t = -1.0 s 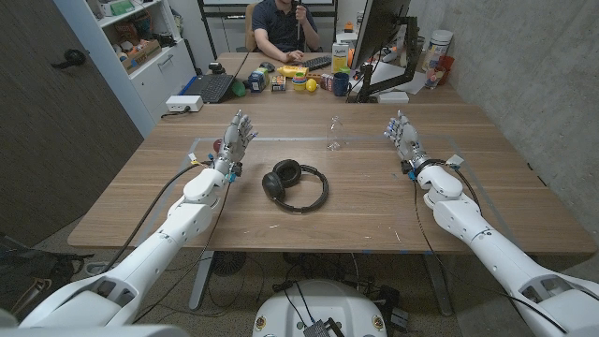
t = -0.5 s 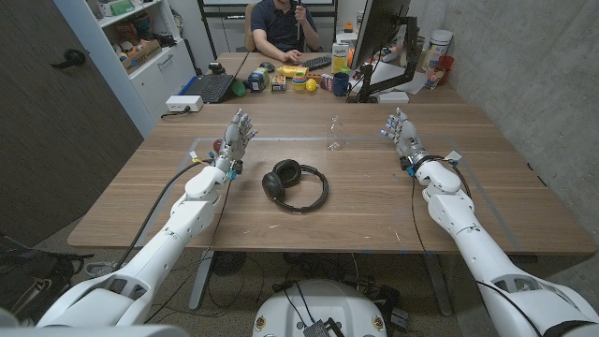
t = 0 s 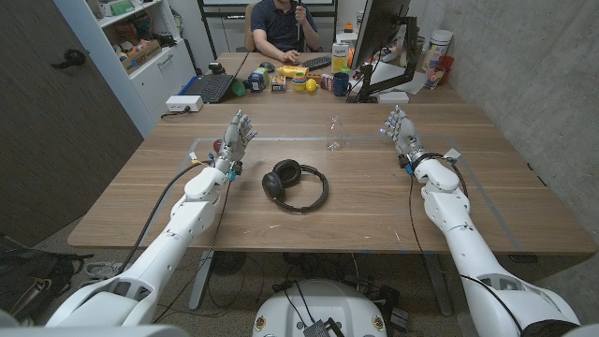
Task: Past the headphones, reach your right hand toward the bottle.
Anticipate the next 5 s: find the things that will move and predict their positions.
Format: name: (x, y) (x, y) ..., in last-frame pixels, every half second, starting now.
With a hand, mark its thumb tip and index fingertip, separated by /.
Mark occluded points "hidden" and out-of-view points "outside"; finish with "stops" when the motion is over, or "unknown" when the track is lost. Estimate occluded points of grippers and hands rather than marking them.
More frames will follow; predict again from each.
right robot hand: (381, 130)/(397, 106) (377, 119)/(391, 91) (374, 104)/(383, 75) (361, 90)/(369, 65) (341, 78)/(352, 62) (325, 89)/(336, 69) (316, 102)/(323, 78) (314, 113)/(318, 90) (315, 126)/(316, 104) (318, 129)/(317, 108) (319, 131)/(317, 111)

